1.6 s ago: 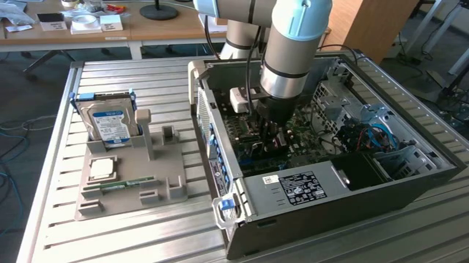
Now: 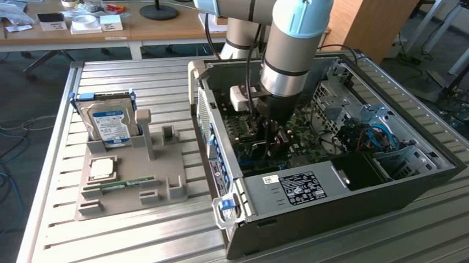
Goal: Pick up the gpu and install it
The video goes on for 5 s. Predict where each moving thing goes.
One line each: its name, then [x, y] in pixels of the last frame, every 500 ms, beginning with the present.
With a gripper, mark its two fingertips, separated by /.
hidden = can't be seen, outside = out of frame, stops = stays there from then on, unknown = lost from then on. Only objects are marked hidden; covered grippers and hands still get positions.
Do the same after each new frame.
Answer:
gripper: [261, 140]/[269, 158] [262, 136]/[270, 155] [262, 134]/[271, 152] [263, 132]/[272, 150] [263, 131]/[272, 149] [264, 128]/[273, 146] [264, 126]/[274, 144] [265, 124]/[274, 142] [266, 122]/[275, 140] stops

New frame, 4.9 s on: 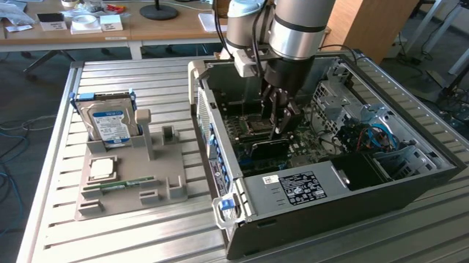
gripper: [266, 119]/[276, 137] [266, 119]/[276, 137] [267, 118]/[276, 136] [267, 118]/[276, 136] [267, 118]/[276, 136] [267, 119]/[276, 136] [268, 123]/[274, 133] [270, 126]/[272, 130] stops

